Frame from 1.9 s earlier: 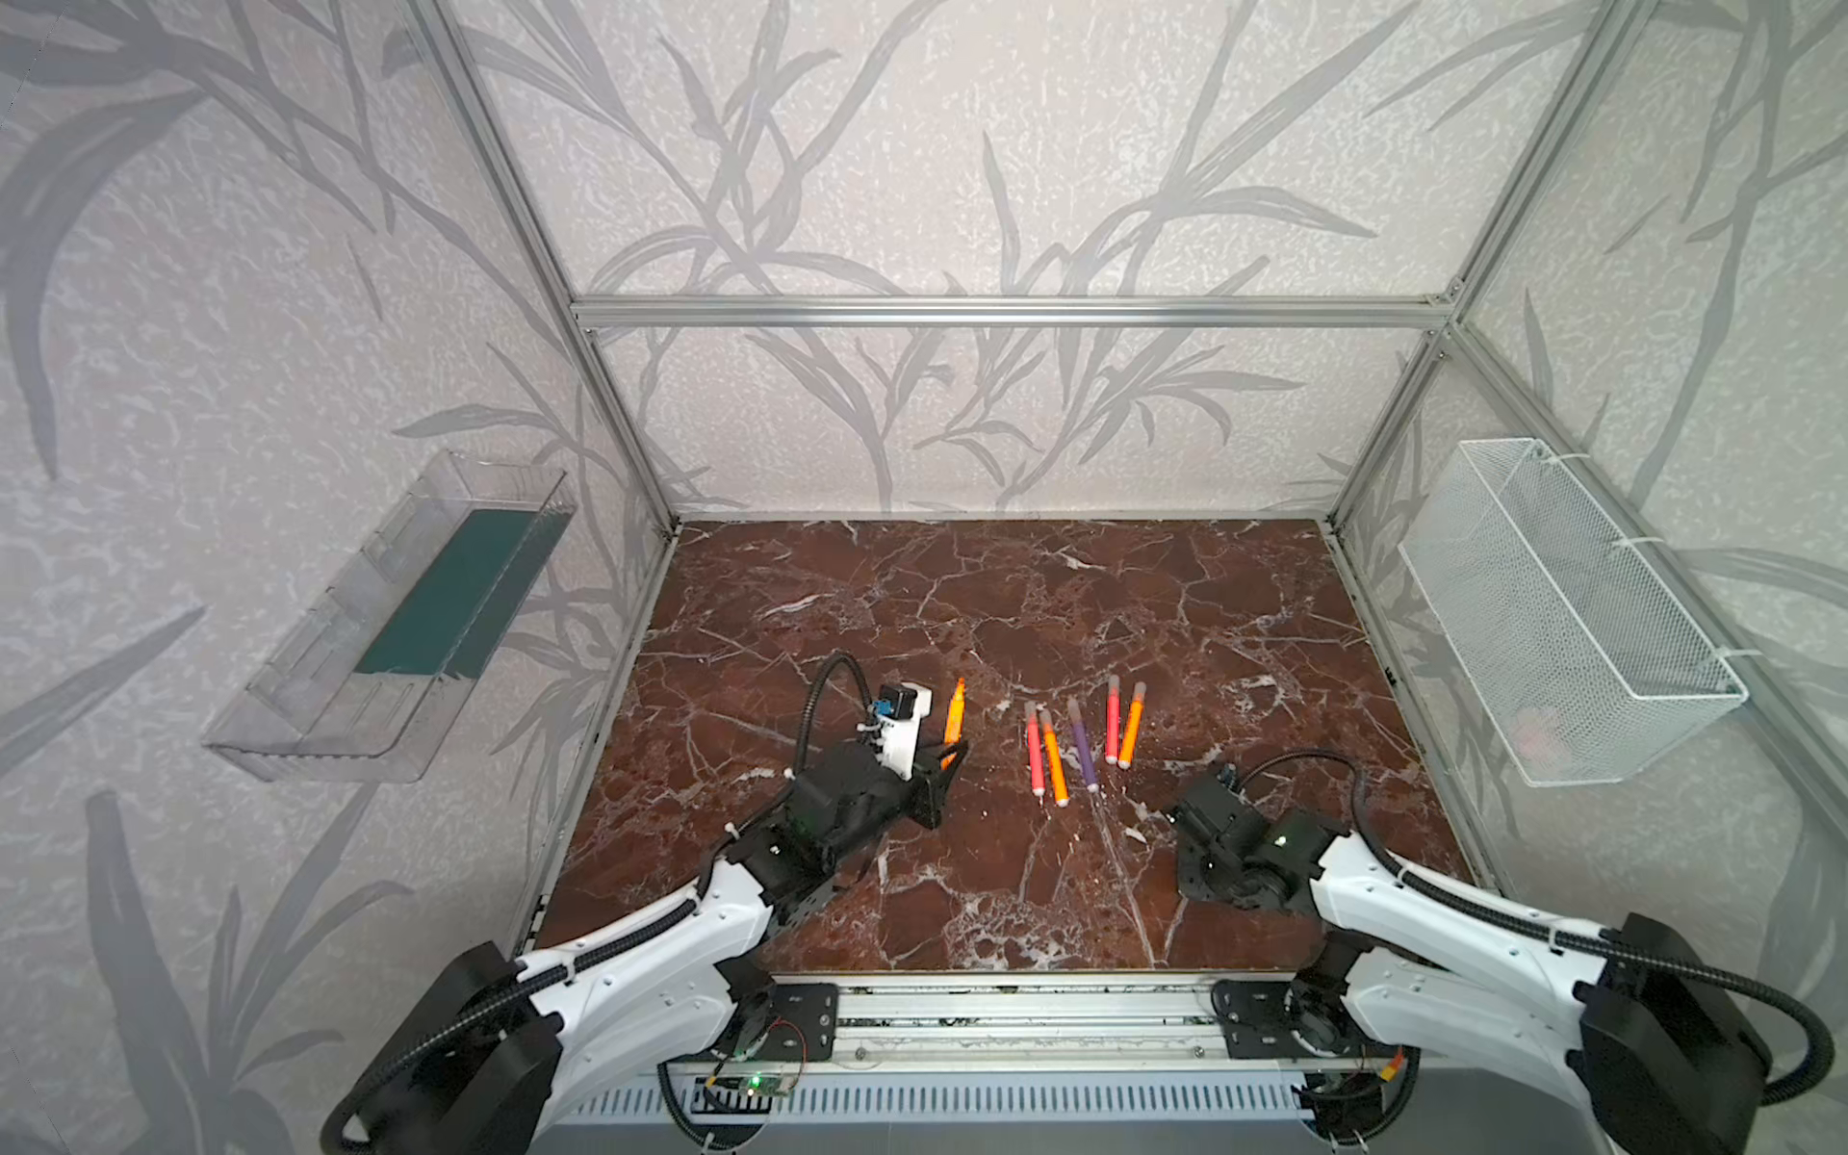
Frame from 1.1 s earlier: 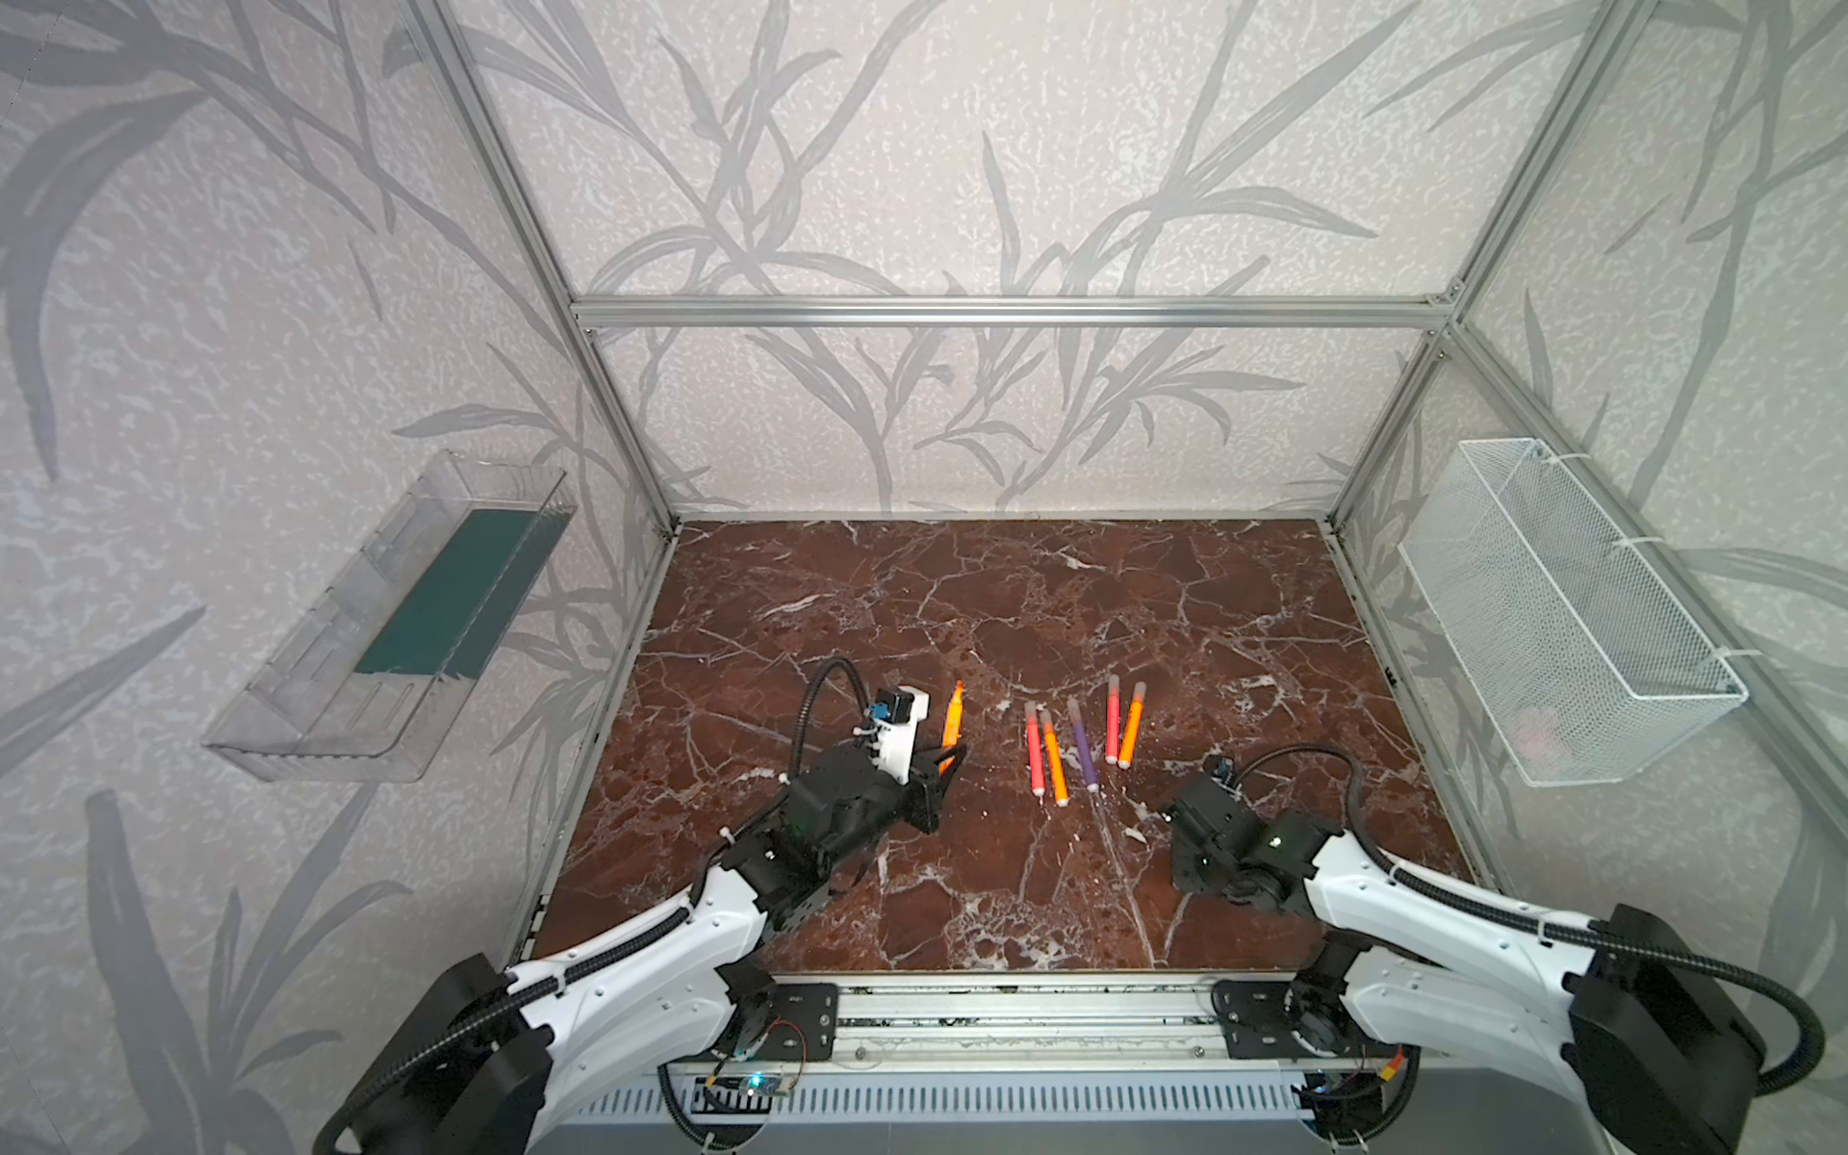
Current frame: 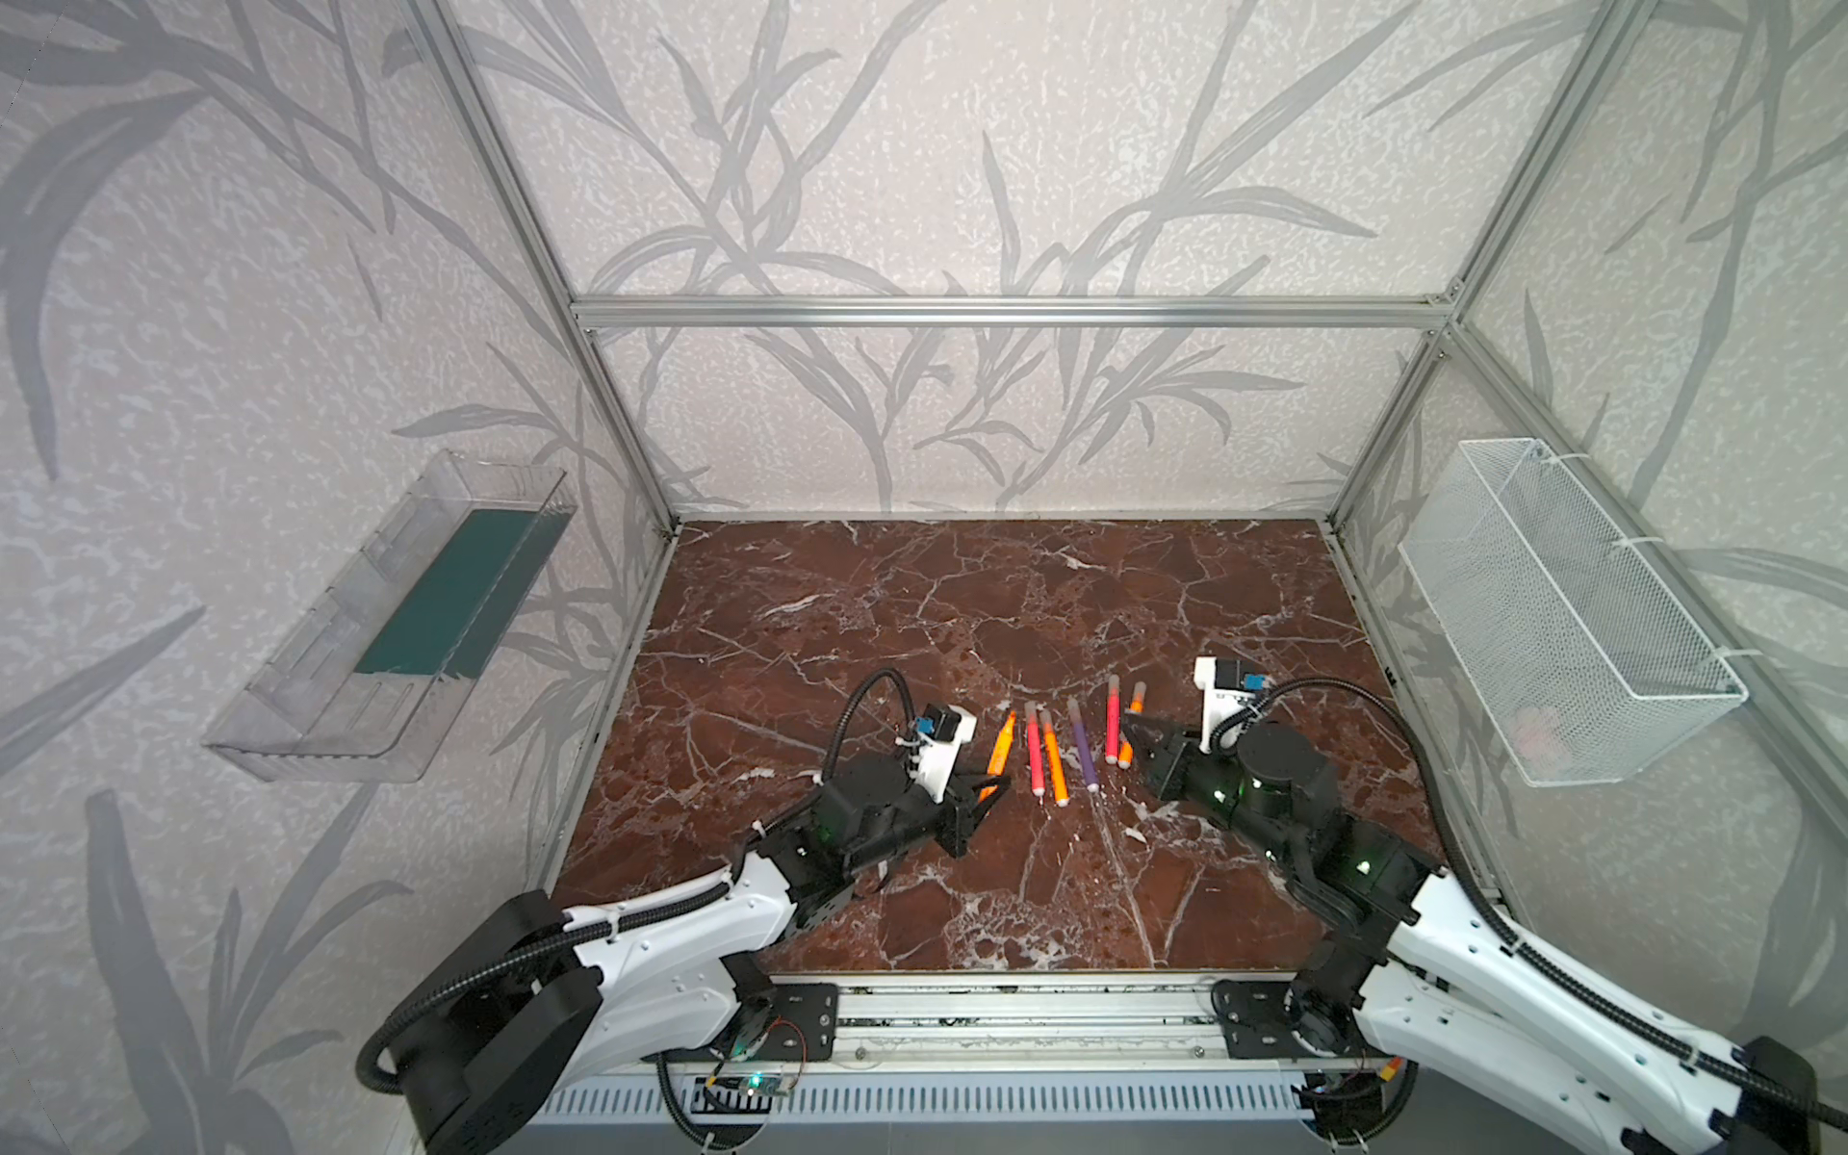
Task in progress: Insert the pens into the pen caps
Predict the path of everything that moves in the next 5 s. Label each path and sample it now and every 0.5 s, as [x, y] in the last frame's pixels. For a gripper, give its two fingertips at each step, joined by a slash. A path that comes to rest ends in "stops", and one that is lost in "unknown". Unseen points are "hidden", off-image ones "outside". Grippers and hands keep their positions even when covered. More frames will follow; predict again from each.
translucent pen cap: [1120, 722] [1062, 698] [1028, 690] [1020, 695] [1019, 696] [1016, 701] [1011, 707] [1006, 710] [991, 712] [989, 708] [1005, 715]
right gripper: [1126, 716]/[1120, 731] [1072, 692]/[1066, 707] [1037, 684]/[1031, 699] [1021, 689]/[1015, 701] [1019, 690]/[1013, 702] [1016, 695]/[1010, 707] [1011, 701]/[1005, 712] [1006, 704]/[1001, 715] [993, 706]/[987, 718] [985, 729]/[979, 741] [996, 711]/[988, 725]

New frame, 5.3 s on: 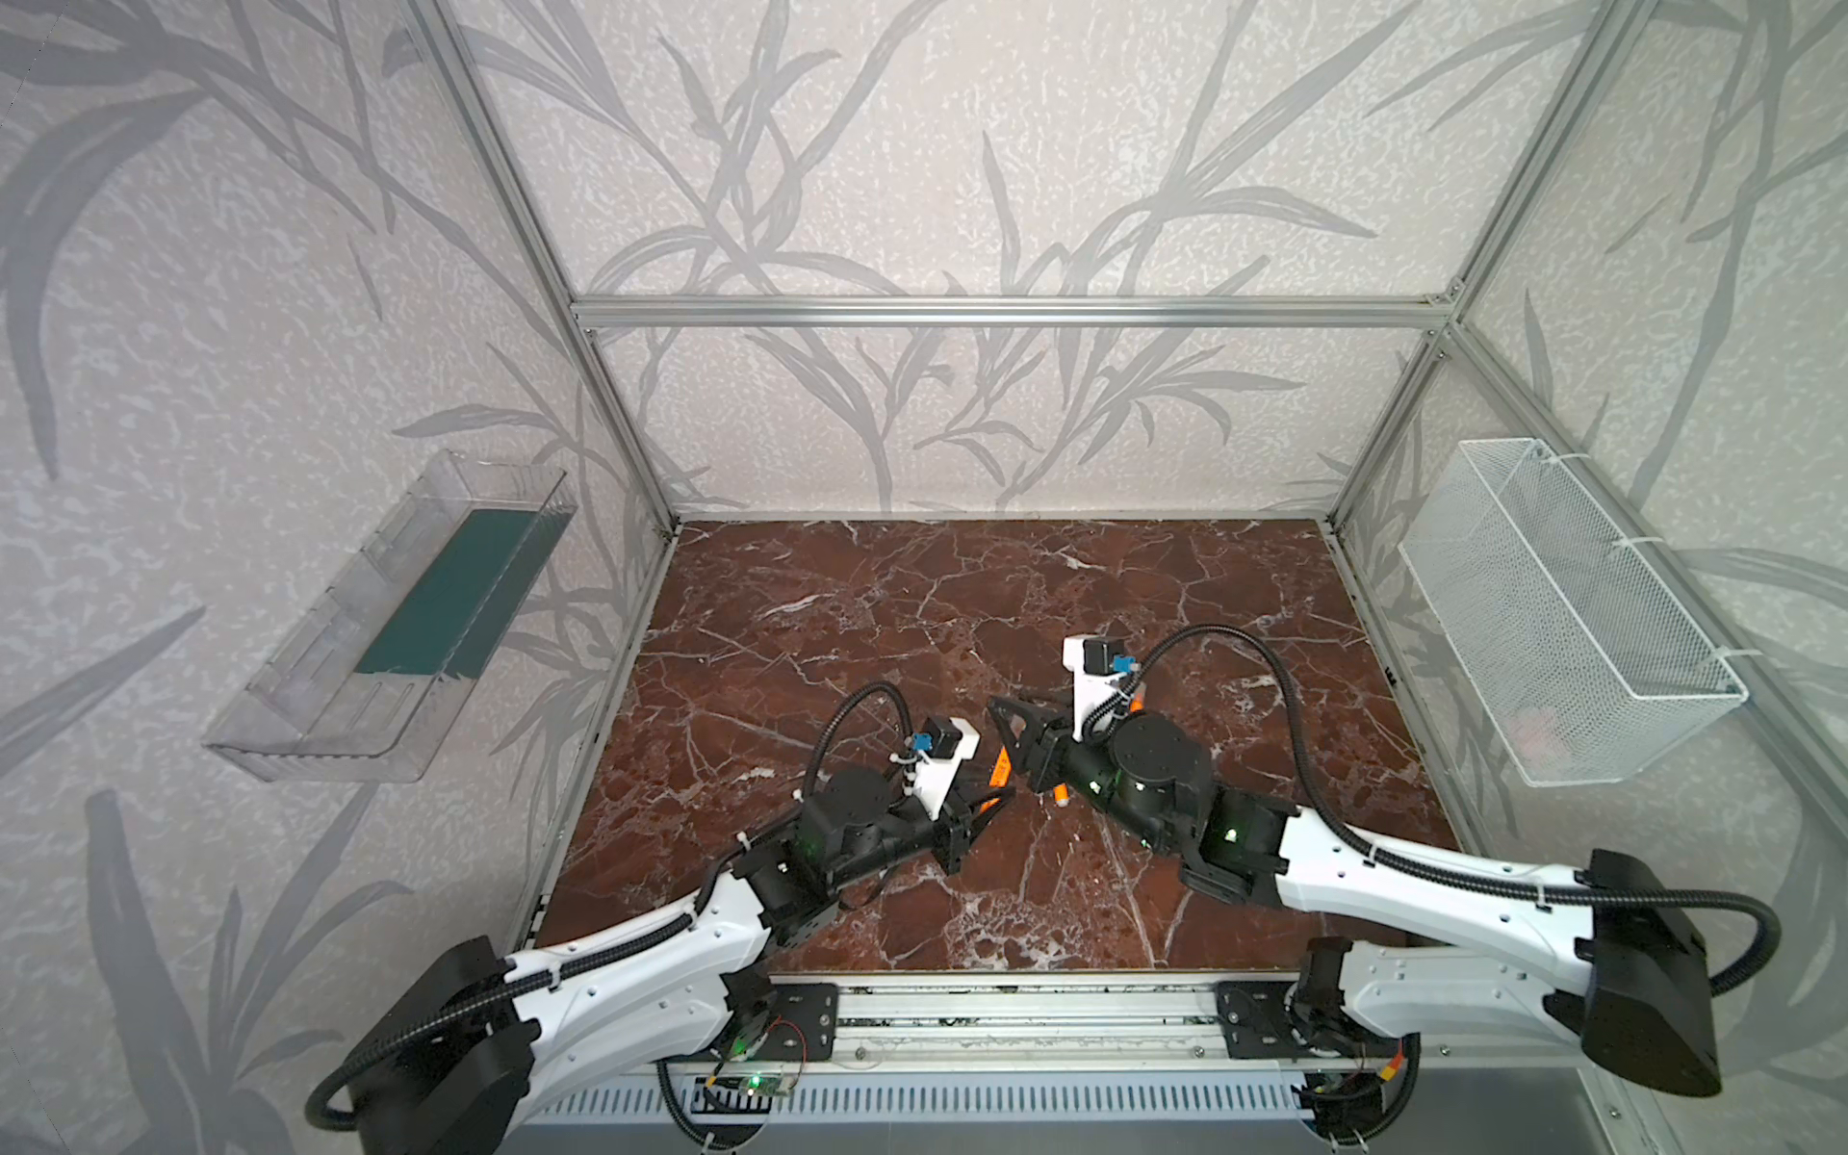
orange highlighter pen: [999, 774] [997, 770] [984, 761] [974, 757] [968, 763] [965, 772] [976, 774] [967, 737] [976, 723] [987, 732] [1004, 732]
translucent pen cap: [1013, 719] [1016, 716] hidden hidden hidden hidden hidden [976, 679] [985, 679] [996, 690] [1018, 686]
left gripper: [990, 788]/[1011, 797] [987, 787]/[1005, 795] [974, 778]/[992, 787] [965, 774]/[982, 783] [958, 776]/[975, 787] [953, 784]/[971, 795] [962, 790]/[979, 799] [958, 747]/[979, 754] [965, 739]/[986, 744] [974, 746]/[993, 755] [980, 753]/[1001, 762]
right gripper: [1002, 702]/[993, 716] [998, 692]/[989, 707] [989, 685]/[978, 699] [982, 684]/[970, 698] [982, 694]/[970, 708] [979, 701]/[968, 715] [995, 709]/[984, 723] [1004, 738]/[983, 748] [1009, 740]/[986, 744] [1007, 729]/[986, 732] [1016, 709]/[997, 711]

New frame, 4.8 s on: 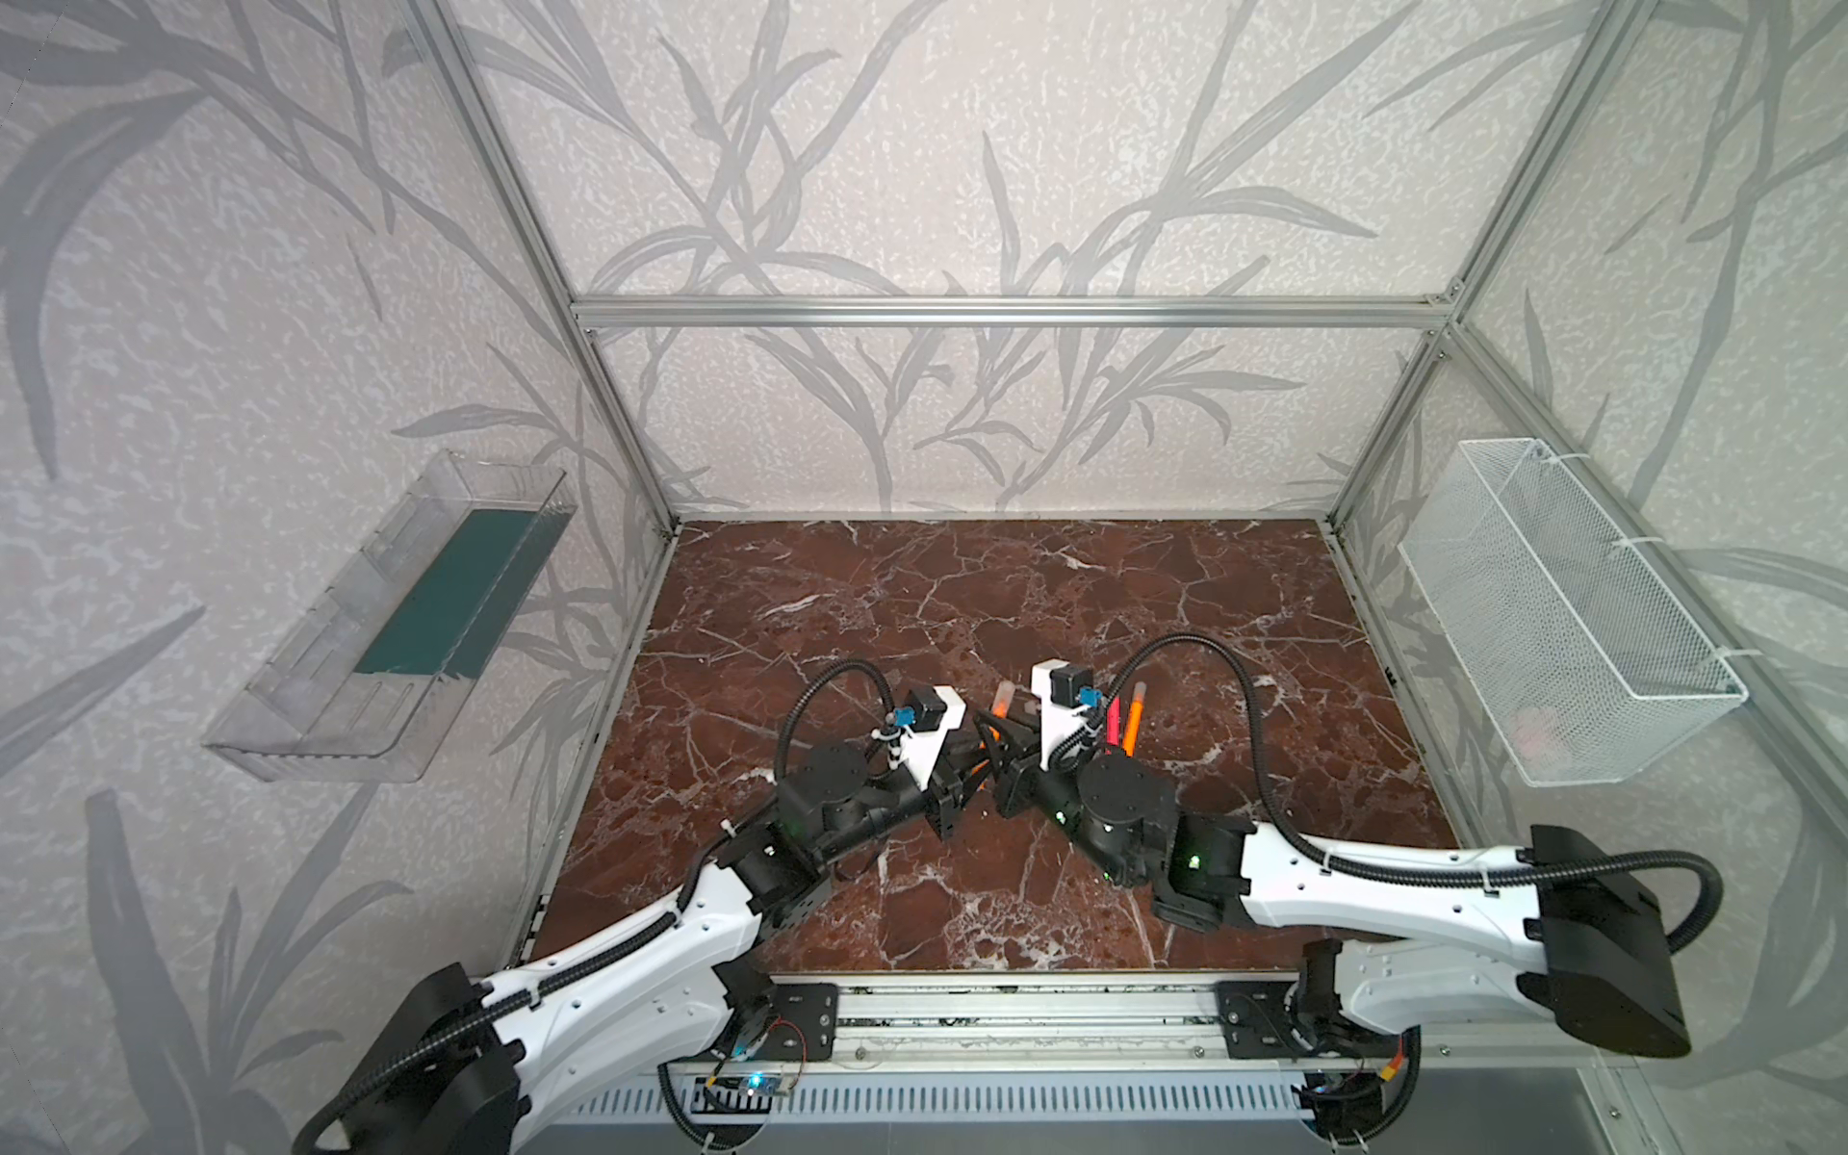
translucent pen cap: [1002, 699] [1042, 667] [1013, 684] hidden hidden hidden hidden hidden [973, 719] stops
left gripper: [979, 751]/[996, 762] [982, 757]/[1008, 762] [872, 696]/[901, 687] [817, 693]/[855, 687] [811, 690]/[849, 684] [810, 690]/[845, 684] [805, 690]/[841, 686] [797, 690]/[836, 689] [784, 688]/[827, 686] [780, 687]/[825, 682] [781, 674]/[821, 668]
right gripper: [1005, 722]/[985, 725] [1034, 690]/[1016, 690] [1019, 710]/[999, 713] [979, 736]/[956, 742] [979, 739]/[956, 748] [981, 737]/[958, 748] [983, 737]/[961, 748] [986, 739]/[966, 748] [1070, 670]/[1048, 681] [1204, 651]/[1183, 666] [1231, 670]/[1208, 687]

